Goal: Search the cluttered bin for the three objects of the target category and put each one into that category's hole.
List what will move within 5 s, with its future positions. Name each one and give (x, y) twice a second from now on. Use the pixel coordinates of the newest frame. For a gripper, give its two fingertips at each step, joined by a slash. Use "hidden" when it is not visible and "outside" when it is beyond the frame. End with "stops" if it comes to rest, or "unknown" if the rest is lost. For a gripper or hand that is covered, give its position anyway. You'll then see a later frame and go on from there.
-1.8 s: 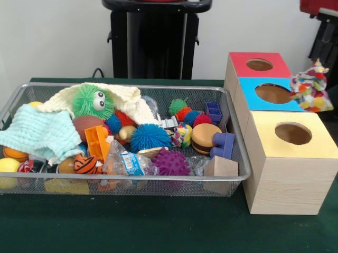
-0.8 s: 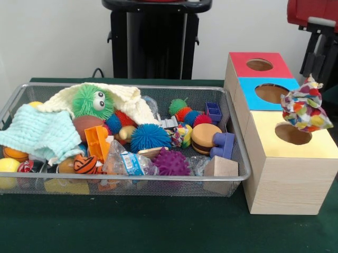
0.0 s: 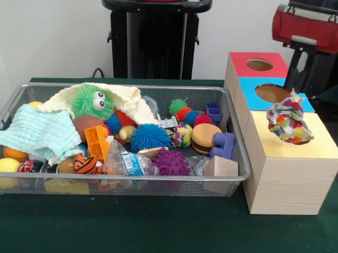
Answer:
colorful crumpled paper: (288, 120) (282, 122) (285, 120) (293, 117) (300, 116) (300, 116) (297, 120) (294, 125) (294, 128) (294, 129) (297, 133)
gripper: (287, 90)/(287, 90) (274, 98)/(274, 98) (288, 97)/(288, 97) (298, 91)/(298, 91) (297, 87)/(297, 87) (294, 88)/(294, 88) (283, 93)/(283, 93) (279, 102)/(279, 102) (274, 111)/(274, 111) (274, 118)/(274, 118) (281, 122)/(281, 122)

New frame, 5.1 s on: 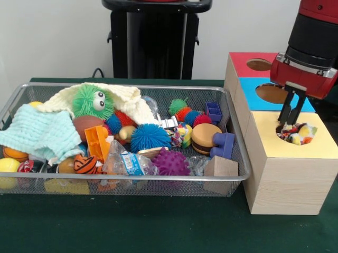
colorful crumpled paper: (297, 134) (300, 139) (296, 148) hidden hidden hidden hidden hidden hidden hidden (290, 137)
gripper: (281, 122)/(281, 122) (290, 130)/(290, 130) (281, 141)/(281, 141) (276, 162)/(276, 162) (274, 164)/(274, 164) (280, 165)/(273, 163) (285, 167)/(270, 161) (278, 165)/(276, 164) (271, 165)/(271, 165) (278, 140)/(278, 140) (291, 115)/(291, 115)

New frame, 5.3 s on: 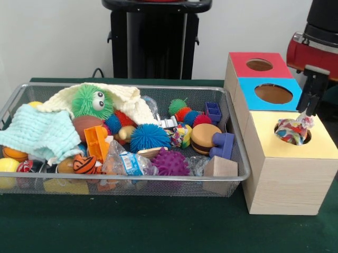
colorful crumpled paper: (293, 130) (289, 136) hidden hidden hidden hidden hidden hidden hidden hidden hidden
gripper: (301, 112)/(301, 112) (300, 115)/(299, 115) (312, 125)/(286, 117) (309, 119)/(284, 111) (300, 64)/(274, 54) (250, 15)/(220, 7) (159, 43)/(129, 37) (185, 86)/(158, 80) (211, 105)/(186, 100) (180, 117)/(158, 112) (170, 128)/(149, 122)

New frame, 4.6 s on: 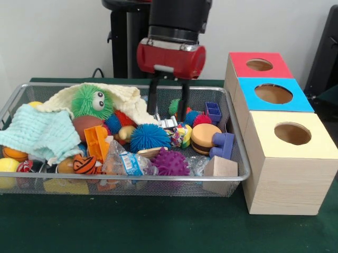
gripper: (173, 119)/(151, 113) (180, 132)/(159, 127) (206, 142)/(185, 138) (184, 142)/(165, 138) (190, 136)/(172, 131) (212, 124)/(195, 119) (206, 124)/(189, 119) (202, 126)/(187, 121) (193, 126)/(178, 120) (181, 117)/(166, 109) (173, 120)/(158, 112)

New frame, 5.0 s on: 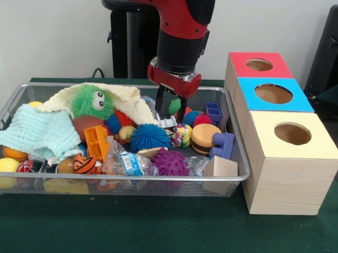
colorful crumpled paper: (177, 135) (177, 135) (177, 135) (177, 135) (177, 135) (177, 135) (177, 135) (177, 136) (177, 136) (176, 136) (171, 136)
gripper: (173, 120)/(158, 112) (172, 122)/(155, 114) (165, 121)/(149, 113) (156, 125)/(141, 117) (166, 132)/(151, 125) (188, 129)/(173, 123) (190, 129)/(175, 123) (189, 130)/(174, 124) (185, 138)/(171, 132) (184, 141)/(170, 135) (174, 139)/(165, 135)

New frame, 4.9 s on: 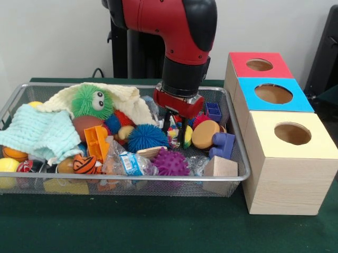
colorful crumpled paper: (172, 135) (164, 137) (162, 129) (169, 83) (175, 48) (187, 40) (209, 52) (267, 95) (298, 120) (314, 137) (277, 145)
blue spiky ball: (148, 140) (143, 141) (141, 141) (143, 142) stops
gripper: (174, 139)/(165, 135) (160, 136)/(160, 136) (162, 123)/(162, 123) (177, 70)/(177, 70) (182, 36)/(182, 36) (198, 32)/(198, 32) (227, 52)/(227, 52) (278, 90)/(278, 89) (307, 109)/(307, 109) (317, 127)/(317, 127) (275, 135)/(275, 135)

